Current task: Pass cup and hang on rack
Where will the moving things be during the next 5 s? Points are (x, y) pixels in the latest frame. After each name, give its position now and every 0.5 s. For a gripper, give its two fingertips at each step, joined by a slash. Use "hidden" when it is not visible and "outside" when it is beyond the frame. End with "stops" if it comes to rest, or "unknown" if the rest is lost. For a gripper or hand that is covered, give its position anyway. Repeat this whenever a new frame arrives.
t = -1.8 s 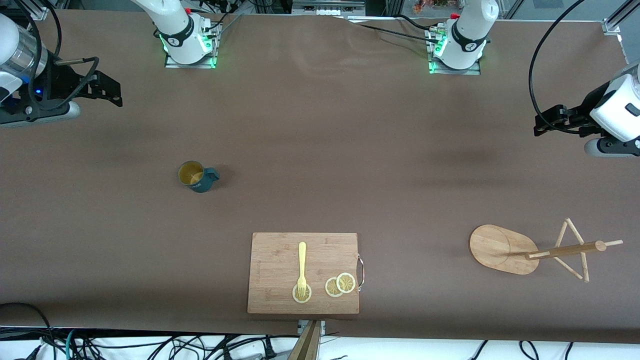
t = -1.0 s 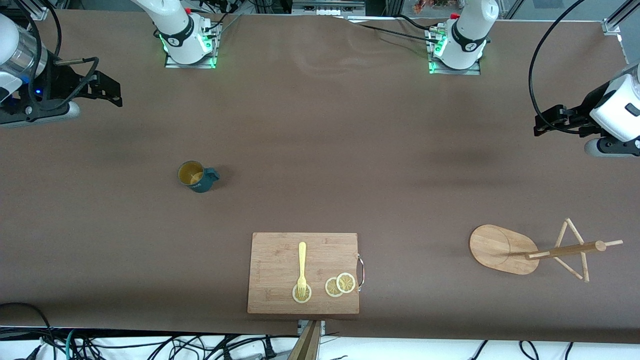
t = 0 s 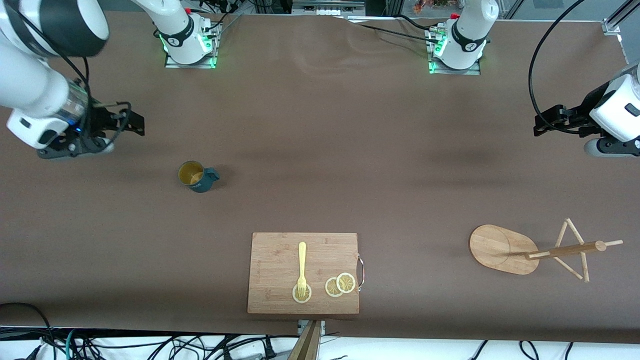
teal cup with yellow inside: (198, 177) (198, 177) (198, 177) (198, 177) (198, 177) (201, 176) (220, 174) (272, 172) (338, 159) (368, 147) (371, 145)
robot's right gripper: (106, 138)/(141, 133) (142, 167)/(172, 163) (155, 176)/(182, 172) (162, 177)/(187, 173) (173, 176)/(188, 173) (182, 175)/(184, 175) (194, 176)/(196, 176) (252, 169)/(253, 169) (325, 157)/(327, 157) (357, 140)/(359, 141) (358, 139)/(359, 140)

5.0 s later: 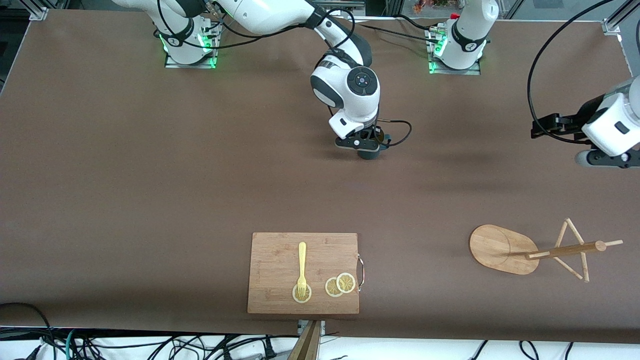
robot's left gripper: (533, 134)/(573, 135) (527, 123)/(560, 141) (542, 127)/(559, 156) (507, 131)/(512, 162) (464, 135)/(466, 166) (427, 141)/(427, 169) (412, 148)/(412, 173) (396, 146)/(396, 170) (385, 138)/(385, 162) (384, 135)/(383, 158) (380, 142)/(380, 150)
robot's right gripper: (358, 140)/(359, 140) (356, 141)/(358, 141) (354, 142)/(360, 143) (353, 140)/(368, 143) (322, 147)/(347, 152) (265, 152)/(298, 161) (206, 155)/(241, 159) (156, 140)/(191, 145) (107, 129)/(145, 131) (72, 122)/(111, 121) (75, 126)/(114, 125)

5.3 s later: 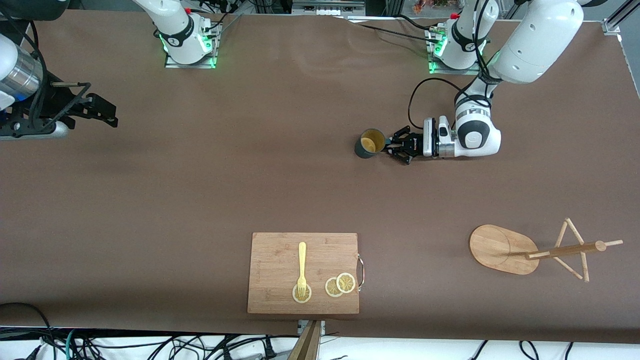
teal cup with yellow inside: (371, 144) (381, 150) (427, 140) (473, 129) (510, 134) (536, 162) (554, 184) (559, 201) (560, 211) (561, 220) (561, 225)
robot's left gripper: (381, 144)/(380, 149) (390, 145)/(390, 151) (436, 120)/(435, 126) (490, 101)/(486, 106) (523, 113)/(517, 117) (541, 139)/(534, 143) (558, 162)/(550, 166) (558, 176)/(551, 180) (563, 189)/(555, 192) (560, 195)/(553, 198) (571, 193)/(547, 202)

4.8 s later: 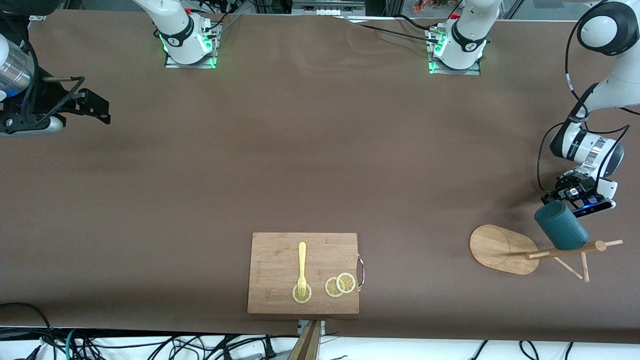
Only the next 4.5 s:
robot's left gripper: (565, 196)/(550, 201) (572, 184)/(541, 195) (571, 151)/(548, 163) (591, 132)/(592, 148) (578, 138)/(605, 151) (569, 123)/(606, 129) (551, 103)/(589, 104) (550, 105)/(589, 106) (551, 110)/(590, 114) (547, 108)/(586, 113)

